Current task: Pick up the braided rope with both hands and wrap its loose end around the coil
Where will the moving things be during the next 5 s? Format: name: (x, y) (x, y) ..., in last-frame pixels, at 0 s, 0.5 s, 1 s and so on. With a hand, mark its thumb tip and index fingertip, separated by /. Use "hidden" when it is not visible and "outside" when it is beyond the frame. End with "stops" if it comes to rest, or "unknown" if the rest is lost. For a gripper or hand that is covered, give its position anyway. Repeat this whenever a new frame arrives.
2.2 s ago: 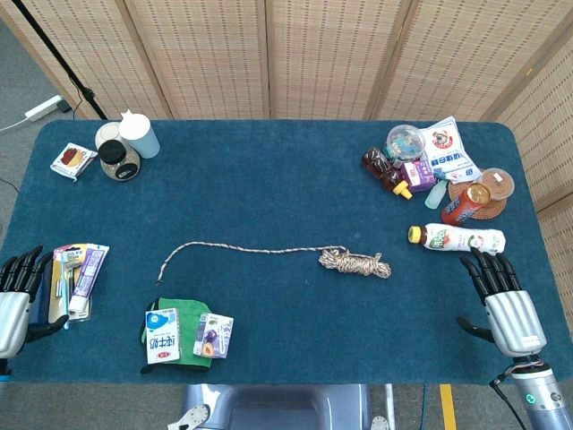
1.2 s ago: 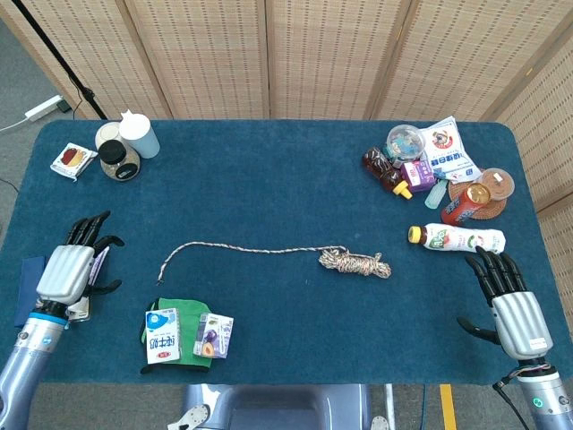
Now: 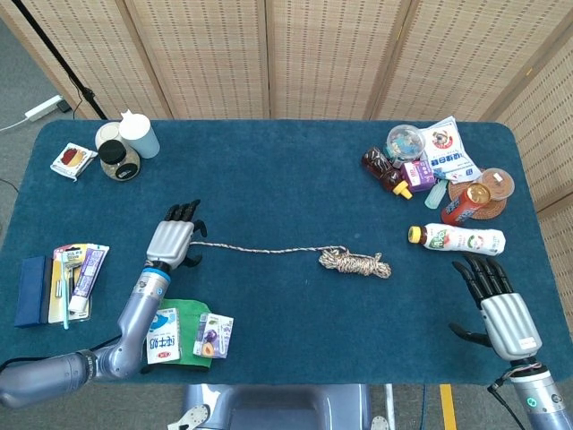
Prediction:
left robot hand: (201, 257)/(205, 236) (208, 252)/(211, 236) (213, 252)/(216, 240) (220, 248)/(222, 242) (221, 247)/(223, 243) (221, 246)/(223, 243) (218, 244)/(220, 240) (212, 237)/(214, 233) (216, 236)/(218, 232) stops
right robot hand: (449, 325)/(453, 262) (448, 326)/(450, 263) (448, 326)/(448, 264) (447, 326)/(448, 263) (446, 326)/(447, 264) (445, 327)/(446, 264) (444, 328)/(444, 265) (430, 323)/(427, 261) (402, 302)/(392, 241) (385, 293)/(374, 238) (369, 287)/(362, 244)

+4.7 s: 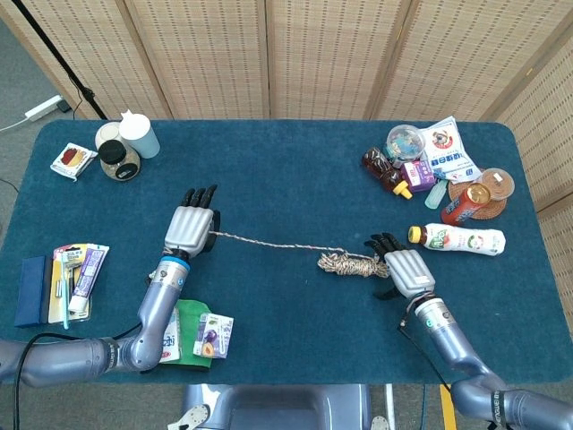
braided rope: (315, 256) (315, 256) (318, 251) (316, 249) (310, 254) (307, 227) (310, 223) (308, 236) (302, 255) (295, 273) (285, 288)
left robot hand: (216, 235)/(218, 230) (217, 235)/(218, 230) (216, 234)/(218, 229) (213, 230)/(215, 226) (220, 238)/(222, 235) (228, 246)/(231, 243) (245, 260)/(248, 256) (274, 261)/(277, 257) (297, 248)/(301, 243) (293, 229)/(295, 225) (286, 218)/(289, 213)
right robot hand: (374, 294)/(365, 244) (366, 283)/(360, 245) (362, 270)/(356, 251) (362, 268)/(356, 250) (343, 269)/(338, 250) (334, 240)/(331, 221) (332, 234)/(333, 215) (327, 245)/(325, 225) (319, 262)/(312, 244) (314, 287)/(305, 270) (304, 305)/(295, 286)

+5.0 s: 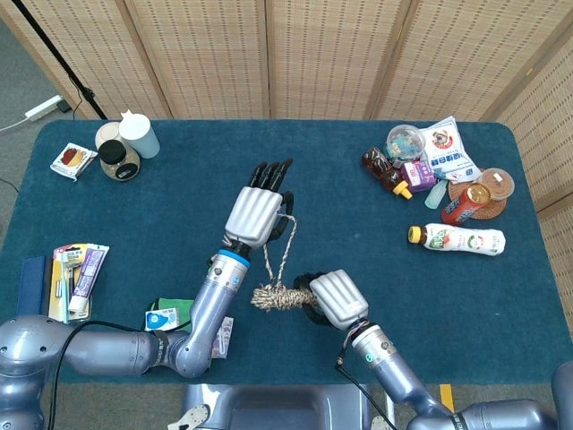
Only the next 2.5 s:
braided rope: (285, 288) (280, 286) (281, 278) (287, 261) (296, 235) (305, 218)
left robot hand: (286, 218)/(289, 213) (281, 218)/(284, 213) (269, 216)/(272, 211) (267, 224)/(270, 219) (267, 229)/(271, 225) (269, 230)/(272, 226)
right robot hand: (304, 305)/(295, 286) (297, 303)/(288, 283) (299, 294)/(290, 272) (303, 276)/(295, 254) (312, 250)/(308, 228) (321, 234)/(319, 211)

